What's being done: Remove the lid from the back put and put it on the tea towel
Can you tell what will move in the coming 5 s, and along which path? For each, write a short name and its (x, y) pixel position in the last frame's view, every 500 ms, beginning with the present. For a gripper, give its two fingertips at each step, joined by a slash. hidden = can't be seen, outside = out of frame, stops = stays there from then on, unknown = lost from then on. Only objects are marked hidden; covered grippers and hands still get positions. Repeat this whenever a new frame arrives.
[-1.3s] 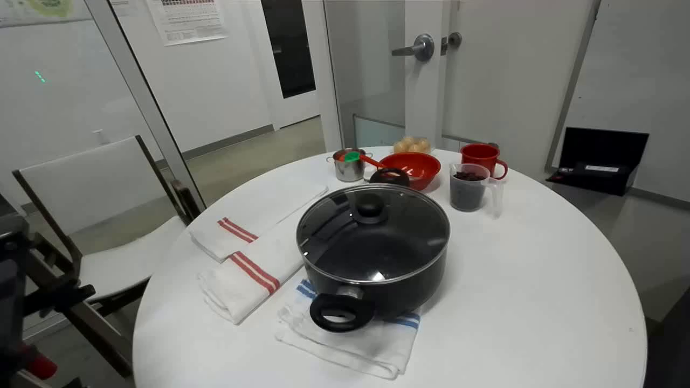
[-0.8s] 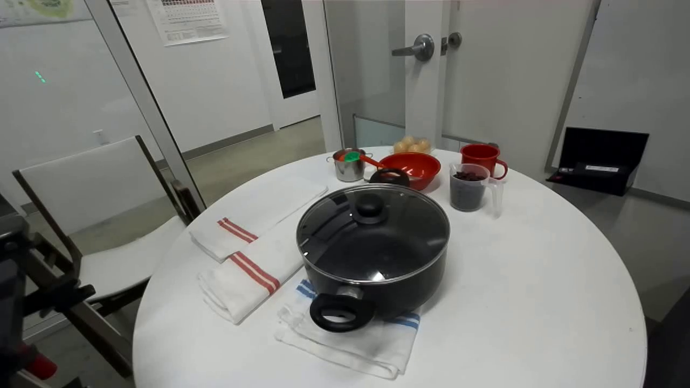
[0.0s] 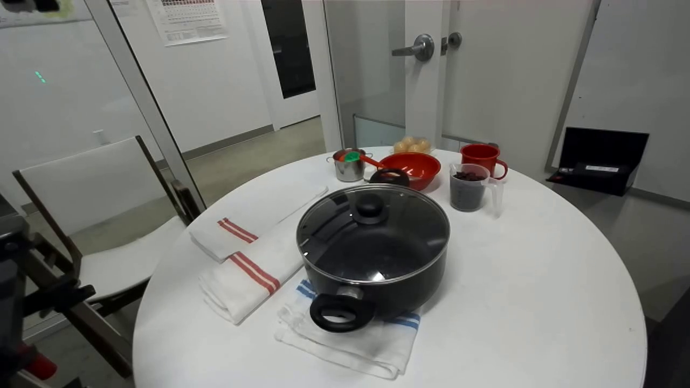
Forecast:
glass pot lid with black knob: (373, 231) (373, 231) (373, 231) (373, 231) (373, 231) (373, 231) (373, 231) (373, 231) (371, 226) (355, 206) (319, 174)
gripper: (30, 7)/(55, 9) (166, 76)/(169, 79) (283, 129)/(267, 124) (338, 158)/(319, 143) (358, 187)/(341, 164) (367, 210)/(350, 184) (379, 222)/(361, 195) (377, 219)/(367, 204) (377, 218)/(367, 204) (360, 194)/(350, 182) (324, 154)/(315, 146)

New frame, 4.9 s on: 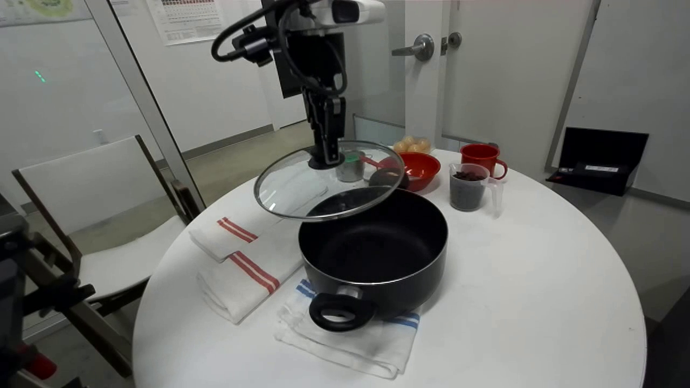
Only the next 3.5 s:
glass pot lid with black knob: (330, 178) (290, 164) (271, 172) (272, 190) (272, 203) (276, 213) (282, 220) (282, 220)
gripper: (333, 163)/(324, 154) (294, 147)/(285, 141) (274, 155)/(265, 151) (277, 177)/(268, 172) (278, 192)/(270, 186) (281, 204)/(272, 197) (287, 209)/(277, 202) (296, 199)/(278, 190)

